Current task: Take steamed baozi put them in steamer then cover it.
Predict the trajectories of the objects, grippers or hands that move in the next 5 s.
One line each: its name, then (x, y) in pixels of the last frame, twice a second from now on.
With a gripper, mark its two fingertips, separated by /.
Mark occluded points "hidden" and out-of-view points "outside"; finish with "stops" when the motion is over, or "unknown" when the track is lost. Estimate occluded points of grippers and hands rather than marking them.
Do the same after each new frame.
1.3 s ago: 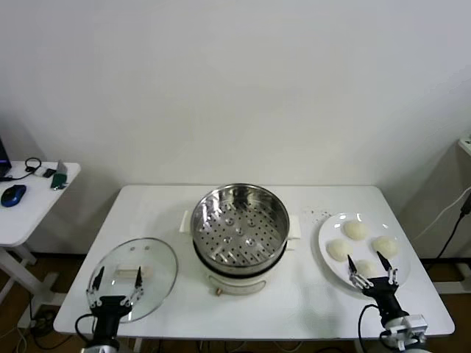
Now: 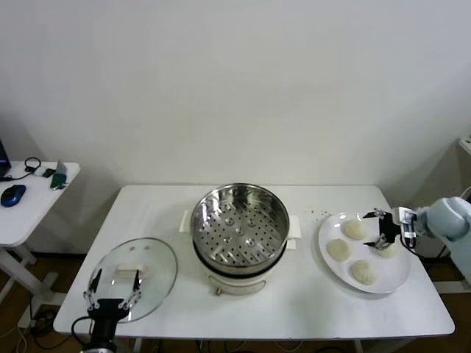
white baozi: (355, 229) (355, 229) (355, 229) (355, 229) (354, 229) (353, 224) (338, 191) (285, 164) (248, 185) (246, 198) (243, 211)
robot's left gripper: (101, 270)/(137, 270) (96, 271)/(132, 271) (96, 269)/(132, 268) (94, 271)/(130, 269) (93, 273)/(129, 272) (90, 277)/(126, 275) (89, 280)/(126, 278) (92, 284)/(128, 281) (92, 284)/(128, 281) (88, 285)/(124, 282) (88, 286)/(124, 283)
robot's right gripper: (367, 215)/(369, 240) (361, 211)/(368, 235) (357, 215)/(365, 237) (355, 219)/(363, 241) (353, 221)/(361, 240) (351, 211)/(359, 230) (319, 169)/(333, 187) (262, 160)/(284, 171) (234, 190)/(258, 192) (231, 210)/(254, 209) (229, 209)/(256, 208)

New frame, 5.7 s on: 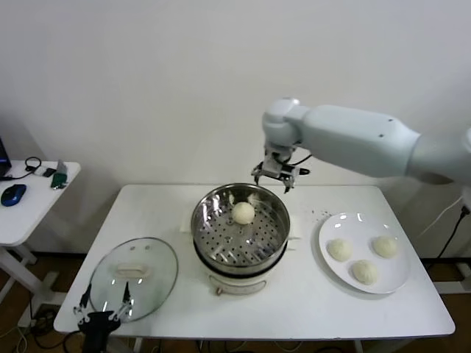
white baozi: (339, 249) (339, 249) (339, 249) (339, 249) (339, 249) (337, 240) (321, 206) (281, 177) (239, 199) (221, 223) (219, 234)
robot's left gripper: (91, 284)/(127, 282) (90, 286)/(126, 283) (89, 288)/(126, 285) (88, 290)/(125, 287) (88, 291)/(125, 288) (87, 293)/(124, 289) (93, 289)/(129, 287) (105, 284)/(141, 285) (109, 283)/(144, 284) stops
robot's right gripper: (272, 186)/(298, 201) (323, 202)/(336, 226) (338, 227)/(346, 251) (339, 236)/(345, 260) (338, 239)/(343, 260) (337, 231)/(342, 252) (317, 180)/(320, 200) (267, 168)/(270, 189) (230, 195)/(235, 217) (219, 218)/(225, 240) (219, 221)/(227, 246)

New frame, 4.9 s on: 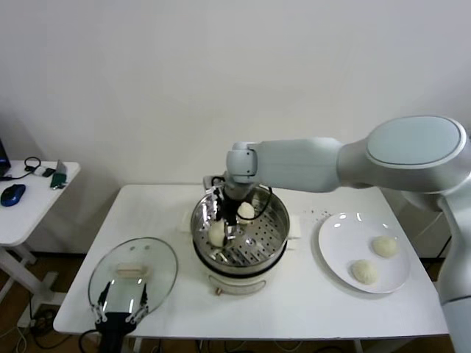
white baozi: (364, 271) (364, 271) (364, 271) (364, 271) (364, 271) (364, 271) (364, 271) (364, 270) (361, 260) (336, 213) (288, 208)
robot's right gripper: (219, 222)/(226, 246) (229, 205)/(239, 229) (277, 182)/(287, 207) (336, 206)/(348, 232) (366, 244)/(378, 272) (366, 257)/(377, 284) (360, 258)/(371, 285) (360, 260)/(369, 283) (355, 246)/(365, 268) (323, 200)/(343, 219) (271, 204)/(298, 213)

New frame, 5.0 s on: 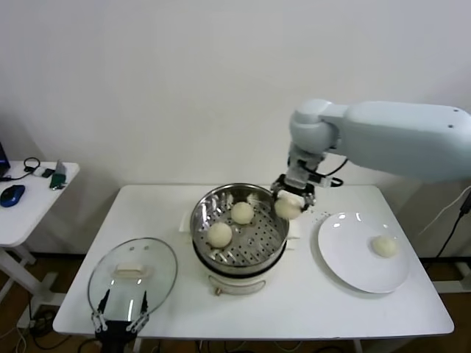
white baozi: (288, 208) (252, 231) (247, 249) stops
robot's right gripper: (271, 204)/(298, 213) (240, 232)/(267, 231) (235, 250)/(262, 246) (232, 249)/(262, 245) (244, 220)/(274, 223) (302, 193)/(321, 216) (352, 208)/(363, 233) (379, 228)/(388, 252) (385, 231)/(393, 255) (382, 234)/(391, 258) (383, 236)/(390, 256)

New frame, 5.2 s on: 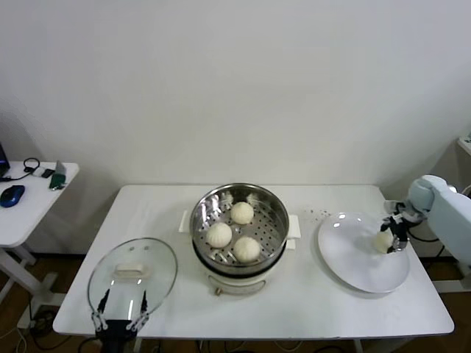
white baozi: (384, 241) (342, 208) (300, 176) (269, 196) (262, 218) (266, 226) stops
robot's left gripper: (109, 290)/(144, 291) (117, 286)/(152, 288) (124, 282)/(159, 284) (124, 280)/(159, 282) (124, 280)/(158, 281) (124, 279)/(158, 281) (122, 278)/(157, 280) (116, 276)/(152, 278) (111, 270)/(148, 275) (111, 261)/(142, 274) (128, 260)/(140, 280)
robot's right gripper: (381, 230)/(387, 250) (345, 184)/(348, 204) (299, 169)/(301, 189) (270, 189)/(274, 209) (264, 209)/(269, 230) (266, 214)/(273, 236) (266, 208)/(273, 232) (262, 175)/(263, 200) (274, 143)/(261, 165) (325, 159)/(304, 170) (374, 205)/(349, 208)

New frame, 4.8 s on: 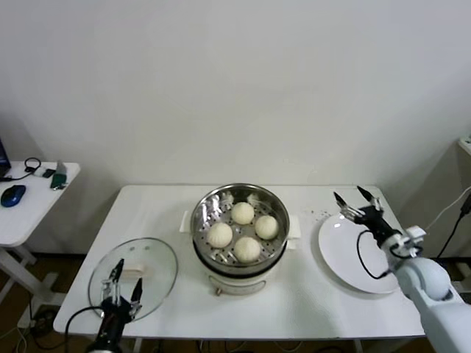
glass lid with white handle: (133, 279) (133, 279) (133, 279) (133, 279) (133, 279) (131, 279) (125, 275) (108, 262) (119, 236) (157, 216) (205, 211)
robot's left gripper: (124, 260)/(142, 278) (129, 260)/(135, 279) (127, 257)/(130, 275) (129, 249)/(132, 266) (131, 248)/(135, 262) (135, 254)/(136, 257) (129, 250)/(130, 252) (110, 235)/(110, 237) (110, 208)/(112, 209) (153, 186)/(154, 187) (204, 181)/(204, 183)
robot's right gripper: (361, 188)/(337, 193) (386, 219)/(360, 221) (398, 234)/(371, 236) (402, 242)/(374, 245) (399, 248)/(371, 252) (396, 251)/(368, 256) (397, 252)/(370, 256) (394, 247)/(367, 253) (385, 242)/(359, 249) (375, 238)/(350, 245) (372, 236)/(347, 243)

